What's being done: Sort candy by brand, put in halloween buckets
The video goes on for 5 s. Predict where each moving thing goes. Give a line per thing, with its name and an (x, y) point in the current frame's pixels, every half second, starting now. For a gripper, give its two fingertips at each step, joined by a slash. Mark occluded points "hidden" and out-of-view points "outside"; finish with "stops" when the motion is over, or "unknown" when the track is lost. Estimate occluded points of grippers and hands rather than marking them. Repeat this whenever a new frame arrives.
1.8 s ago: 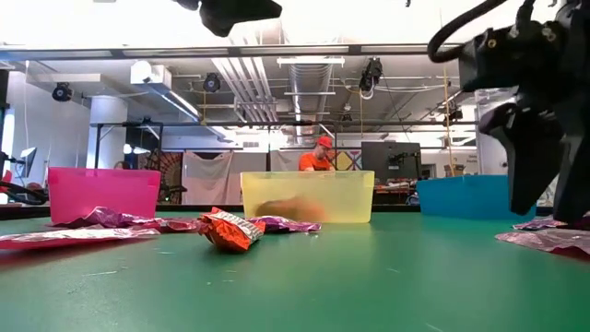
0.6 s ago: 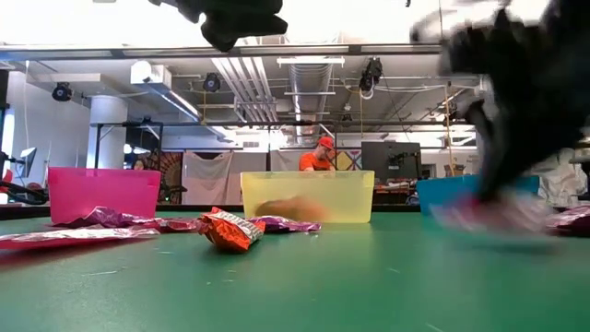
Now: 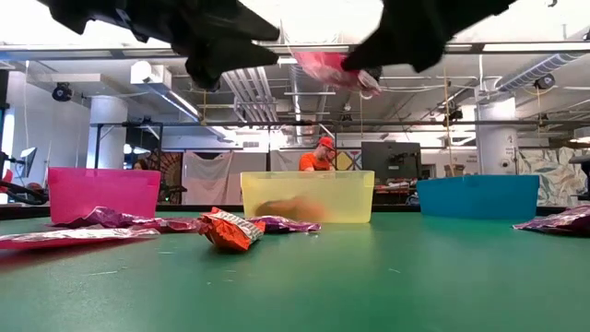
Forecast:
red Twizzlers packet: (336, 72) (332, 72) (329, 71) (325, 71) (320, 66) (314, 59) (305, 80) (254, 111) (167, 118) (124, 136) (122, 148)
robot's left gripper: (275, 57)/(276, 37) (278, 50)/(280, 27) (289, 52)/(294, 32) (281, 72)/(288, 57) (282, 76)/(289, 61) (283, 76)/(289, 61) (286, 67)/(287, 67) (249, 88)/(249, 88) (147, 80)/(147, 80) (116, 118)/(116, 118) (128, 124)/(128, 124)
robot's right gripper: (343, 64)/(343, 64) (333, 56)/(333, 56) (326, 46)/(326, 46) (326, 45)/(326, 45) (324, 44)/(324, 44) (315, 32)/(316, 32) (314, 32)/(315, 32) (313, 25)/(326, 28) (317, 69)/(331, 68) (318, 77)/(332, 77) (319, 80)/(332, 79)

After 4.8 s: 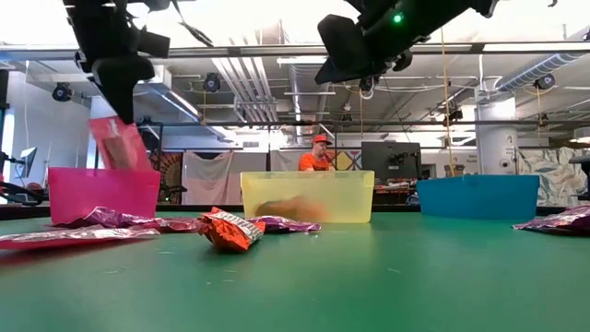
purple candy packet: (564, 222) (564, 222) (564, 222) (560, 220) (556, 217) (551, 215) (530, 224) (485, 224) (484, 224) (480, 225) (450, 187)
red Twizzlers packet: hidden hidden hidden hidden hidden hidden (578, 231) (566, 230) stops
robot's left gripper: (130, 124)/(130, 124) (133, 129)/(135, 132) (185, 106)/(190, 107) (208, 41)/(202, 33) (194, 77)/(189, 72) (197, 77)/(195, 75) (198, 76)/(196, 74) (198, 76)/(197, 73) (199, 83)/(198, 80) (201, 88)/(201, 87) (202, 88)/(202, 86)
robot's right gripper: (319, 80)/(332, 79) (318, 82)/(331, 83) (353, 128)/(362, 132) (571, 167)/(577, 159) (580, 186)/outside (557, 219)/(577, 228) (522, 211)/(523, 211) (464, 166)/(464, 166) (472, 190)/(481, 197) (472, 231)/(483, 234) (454, 191)/(454, 191)

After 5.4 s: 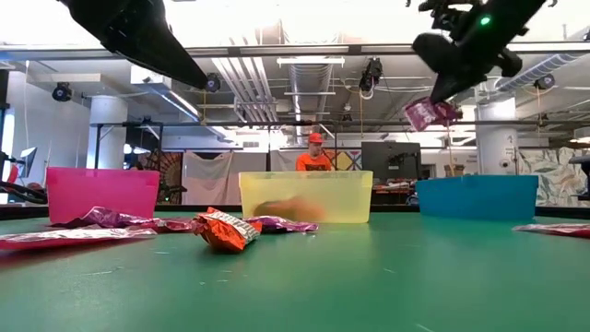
purple candy packet: (432, 113) (467, 162) hidden hidden hidden hidden hidden hidden hidden hidden hidden
red Twizzlers packet: (170, 225) (170, 225) (170, 225) (170, 225) (170, 225) (170, 225) (170, 225) (170, 225) (176, 224) (187, 186) (143, 139)
red Twizzlers packet: (72, 238) (72, 238) (72, 238) (72, 238) (72, 238) (74, 236) (79, 236) (84, 236) stops
robot's left gripper: (205, 85)/(206, 82) (206, 84)/(207, 80) (198, 93)/(195, 86) (199, 112)/(194, 107) (176, 178)/(164, 182) (171, 221)/(162, 234) (176, 202)/(168, 215) (177, 212)/(169, 224) (181, 225)/(177, 233) (186, 193)/(186, 193) (145, 117)/(145, 117)
robot's right gripper: (434, 101)/(434, 101) (466, 149)/(468, 148) (450, 146)/(465, 139) (417, 120)/(430, 118) (417, 92)/(423, 100) (411, 86)/(417, 96) (410, 90)/(417, 99) (412, 104)/(419, 111) stops

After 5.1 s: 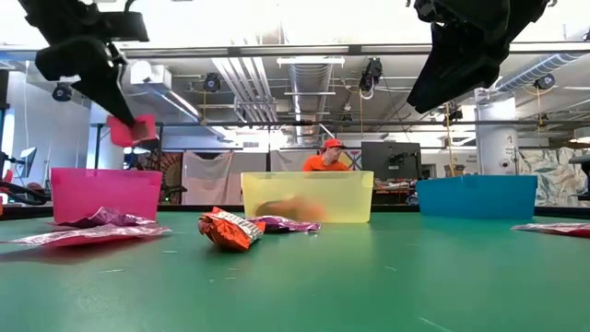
red Twizzlers packet: (566, 230) (566, 230) (566, 230) (566, 230) (556, 219) (504, 163) (452, 107) (408, 57) (394, 30) (381, 26) (330, 58)
robot's left gripper: (132, 123)/(132, 123) (118, 144)/(118, 144) (117, 143)/(116, 147) (185, 78)/(182, 70) (193, 60)/(189, 50) (200, 79)/(197, 72) (207, 86)/(202, 79) (263, 1)/outside outside outside (321, 6)/(321, 6)
robot's right gripper: (410, 103)/(417, 110) (407, 101)/(415, 109) (407, 100)/(414, 108) (464, 109)/(475, 131) (551, 211)/(568, 208) (557, 241)/(562, 238) (509, 201)/(509, 201) (347, 12)/(346, 13) outside outside outside/(325, 5)

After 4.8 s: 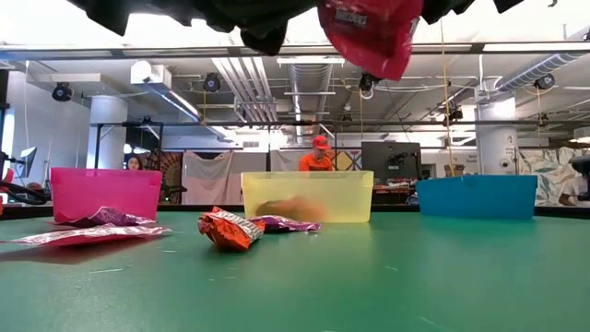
red Twizzlers packet: (371, 30) (269, 100) (133, 140) hidden hidden hidden hidden hidden hidden hidden hidden
orange candy packet: (230, 230) (230, 230) (230, 230) (230, 230) (230, 230) (230, 230) (230, 230) (231, 230) (233, 231) (242, 195) (287, 53)
robot's left gripper: outside (260, 68)/(260, 68) (142, 115)/(142, 115) (137, 125)/(141, 131) (161, 101)/(168, 105) (158, 28)/(159, 16) (158, 26)/(159, 16) (151, 32)/(150, 25) (148, 35)/(145, 28) (147, 36)/(144, 29) (95, 58)/(62, 37)
robot's right gripper: outside (335, 18)/(332, 39) (332, 28)/(328, 51) (327, 38)/(327, 62) (321, 44)/(328, 69) (295, 105)/(318, 122) (207, 167)/(257, 184) (196, 228)/(269, 237) (210, 232)/(251, 238) (231, 195)/(251, 199) (285, 61)/(293, 63)

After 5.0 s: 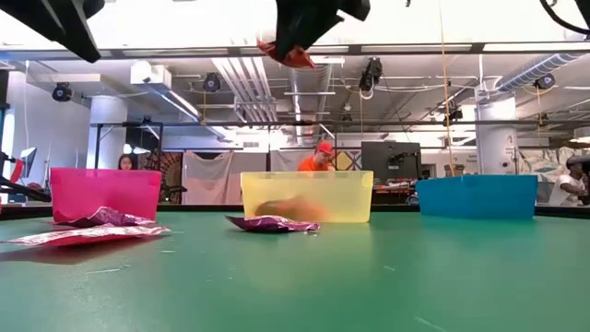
orange candy packet: (287, 53) (295, 98) (309, 167) (323, 204) (326, 209) stops
purple candy packet: (274, 224) (274, 224) (274, 224) (274, 224) (274, 224) (274, 224) (274, 224) (268, 222) (259, 219) (290, 173) (379, 129)
robot's left gripper: (95, 58)/(62, 37) (95, 102)/(59, 93) (100, 112)/(67, 105) (103, 111)/(72, 104) (140, 91)/(120, 92) (145, 88)/(126, 95) (156, 89)/(143, 101) (174, 80)/(169, 95) (177, 75)/(173, 91) (175, 79)/(171, 94) (154, 88)/(137, 94)
robot's right gripper: (285, 61)/(293, 63) (301, 110)/(306, 107) (305, 123)/(312, 123) (307, 115)/(320, 119) (292, 67)/(305, 85) (245, 160)/(270, 166) (260, 196)/(285, 192) (274, 223)/(297, 217) (274, 246)/(285, 243) (283, 195)/(284, 195) (390, 109)/(390, 109)

